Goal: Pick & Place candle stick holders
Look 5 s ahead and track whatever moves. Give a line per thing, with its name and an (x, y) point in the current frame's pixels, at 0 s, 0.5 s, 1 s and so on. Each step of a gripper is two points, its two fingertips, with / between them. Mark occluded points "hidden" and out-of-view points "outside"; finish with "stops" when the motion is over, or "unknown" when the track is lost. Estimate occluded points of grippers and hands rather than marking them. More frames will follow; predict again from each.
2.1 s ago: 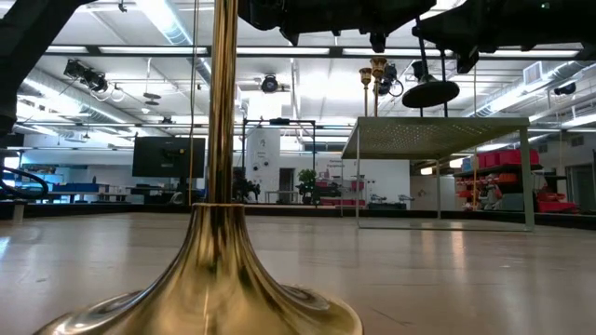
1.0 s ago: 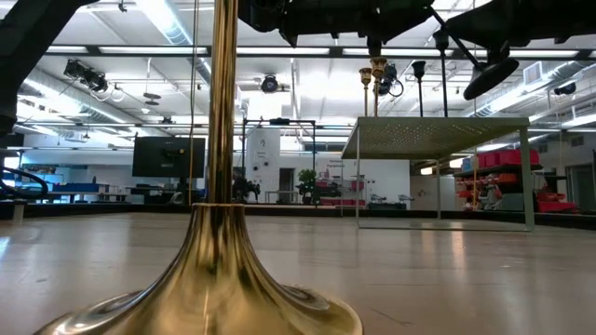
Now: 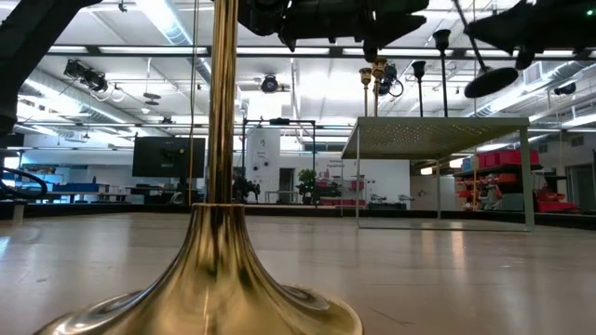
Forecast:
black candlestick holder: (472, 39) (476, 41) (467, 53) (459, 67) (459, 69) (459, 70) (461, 69) (464, 65) stops
robot's left gripper: (429, 17)/(431, 0) (430, 16)/outside (430, 13)/outside (431, 12)/outside (431, 12)/outside (431, 12)/outside (431, 12)/outside (431, 12)/outside (431, 12)/outside (423, 5)/outside (399, 10)/outside
robot's right gripper: (465, 30)/(465, 30) (473, 28)/(473, 28) (462, 44)/(462, 44) (454, 60)/(454, 60) (451, 68)/(451, 68) (451, 68)/(451, 69) (451, 72)/(451, 73) (451, 79)/(452, 83) (453, 72)/(455, 78) (464, 68)/(467, 74) (478, 55)/(476, 66)

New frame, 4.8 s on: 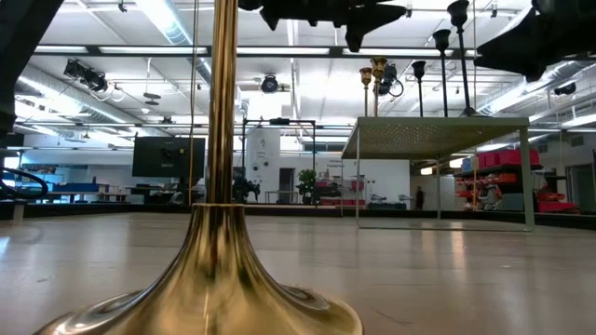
gold candlestick holder: (217, 191) (217, 191) (217, 191) (217, 191) (217, 191) (217, 191) (217, 191) (217, 191) (272, 136) (328, 82) (350, 51)
robot's left gripper: (409, 9)/outside (379, 28)/(379, 11) (369, 39)/(367, 17) (295, 19)/outside (194, 3)/outside (202, 15)/outside (285, 34)/outside outside (333, 30)/(331, 27) (361, 45)/(361, 43) (368, 30)/(368, 29)
robot's right gripper: (475, 55)/(474, 63) (485, 47)/(479, 60) (497, 33)/(486, 49) (503, 21)/(489, 39) outside/(491, 20) outside/(491, 19) (507, 1)/(491, 21) (507, 4)/(491, 23) stops

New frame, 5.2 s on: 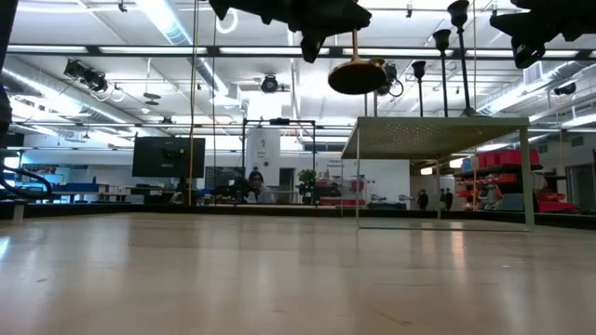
gold candlestick holder: (356, 41) (365, 52) (372, 59) (379, 66) (386, 73) stops
robot's left gripper: (370, 22)/(370, 21) (373, 43)/(373, 42) (392, 63)/(393, 63) (398, 68)/(398, 68) (397, 72)/(398, 71) (397, 71)/(399, 69) (401, 64)/(402, 62) (396, 72)/(403, 62) (365, 66)/(371, 54) (321, 63)/(325, 51) (267, 58)/(267, 42)
robot's right gripper: (507, 7)/(491, 26) (507, 7)/(491, 25) (507, 8)/(491, 26) (507, 9)/(491, 27) (507, 9)/(491, 27) (507, 9)/(491, 27) (507, 9)/(491, 27) (507, 9)/(491, 27) (502, 14)/(488, 30) (494, 24)/(486, 38) (475, 53)/(468, 65)

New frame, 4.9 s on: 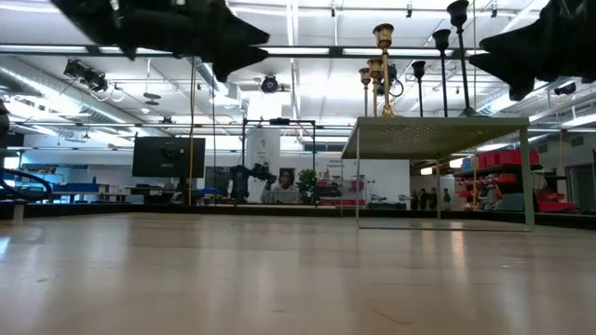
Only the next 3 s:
robot's left gripper: (274, 57)/(274, 42) (236, 68)/(230, 54) (204, 73)/(191, 57) (200, 61)/(185, 43) (187, 31)/(170, 10) (153, 37)/(122, 13) (126, 20)/outside
robot's right gripper: (476, 48)/(469, 61) (471, 72)/(465, 83) (468, 80)/(464, 91) stops

